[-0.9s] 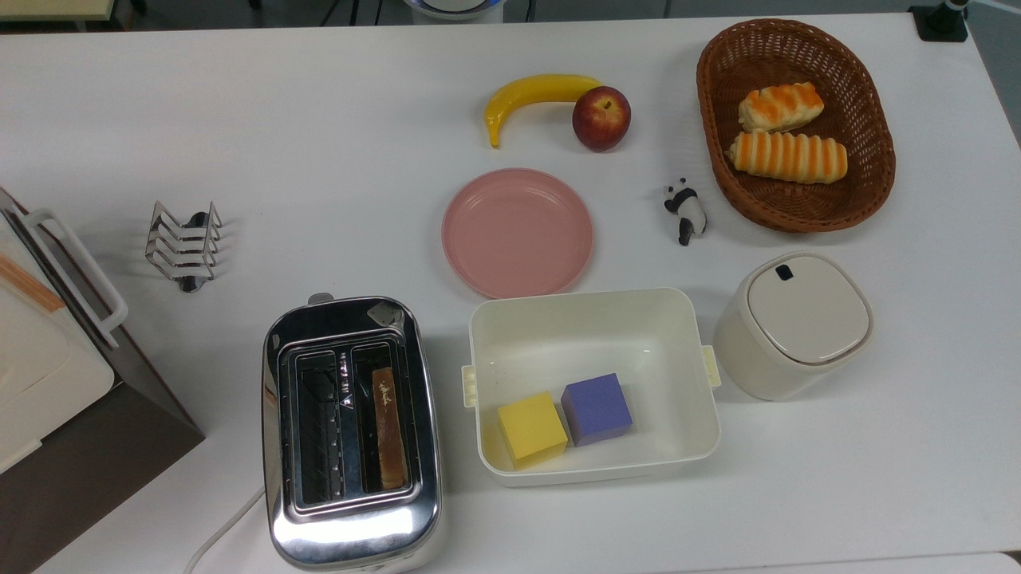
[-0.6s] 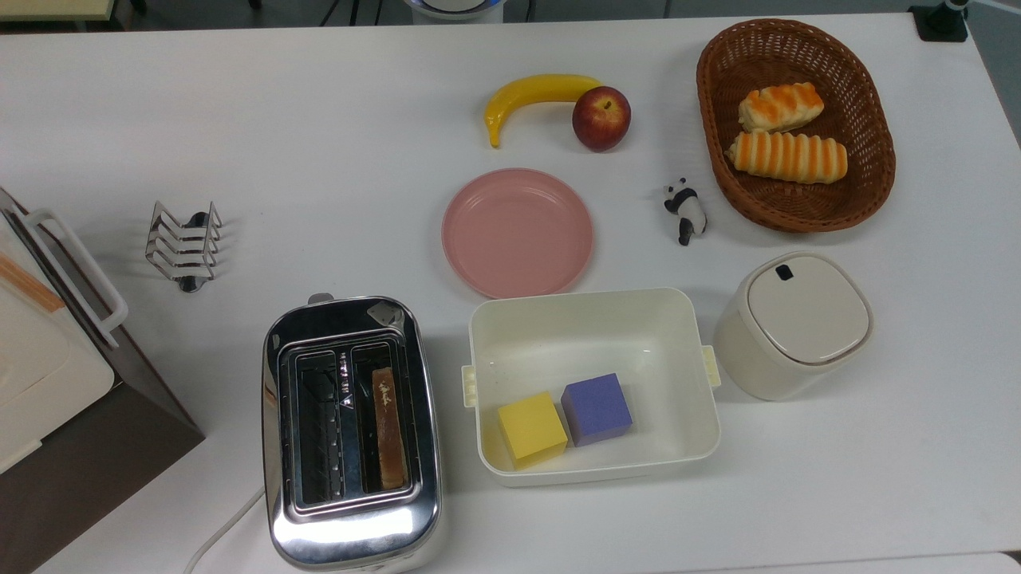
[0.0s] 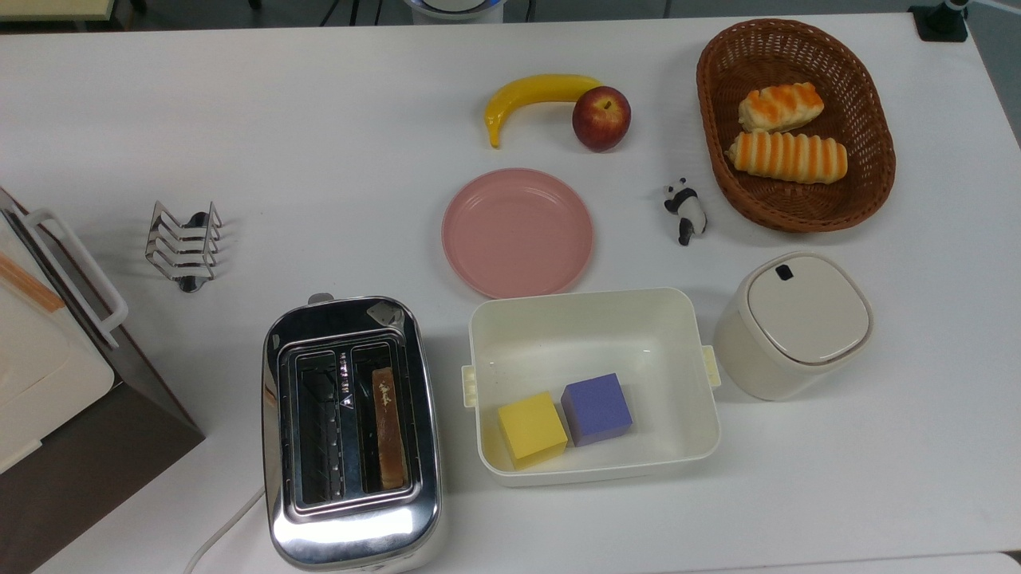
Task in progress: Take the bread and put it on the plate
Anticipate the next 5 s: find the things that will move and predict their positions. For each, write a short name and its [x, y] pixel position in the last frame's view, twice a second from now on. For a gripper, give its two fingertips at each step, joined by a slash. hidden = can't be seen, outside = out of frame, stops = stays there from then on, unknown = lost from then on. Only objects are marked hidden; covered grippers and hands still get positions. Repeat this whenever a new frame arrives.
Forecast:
slice of bread: [388, 427] [388, 427] [388, 427] [388, 427] [388, 427] [388, 427] [388, 427] [377, 422] [358, 376] [400, 236] [459, 122]
gripper: outside outside [325, 62]/[419, 57] [326, 184]/[419, 177] [333, 288]/[428, 280] [343, 360]/[432, 353] [378, 384]/[395, 382] [368, 381]/[379, 380] [345, 310]/[355, 310] [374, 183]/[383, 182] [446, 75]/[453, 72]

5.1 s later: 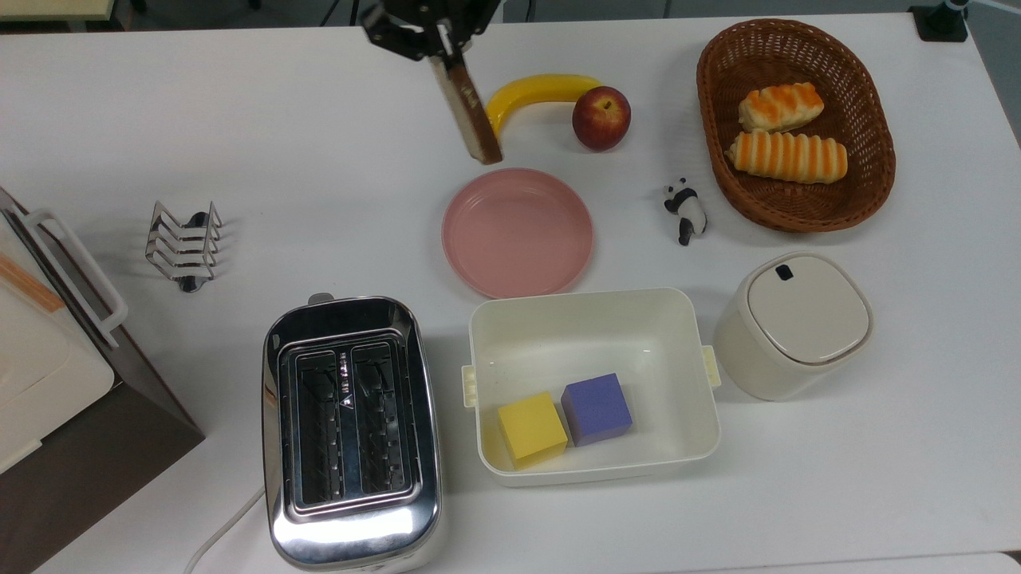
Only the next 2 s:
slice of bread: [467, 108] [516, 134] [514, 207] [491, 239] [491, 239]
gripper: [454, 70]/[461, 68] [500, 103]/[504, 99] [491, 157]/[516, 133] [461, 167]/[521, 119] [401, 99]/[482, 73]

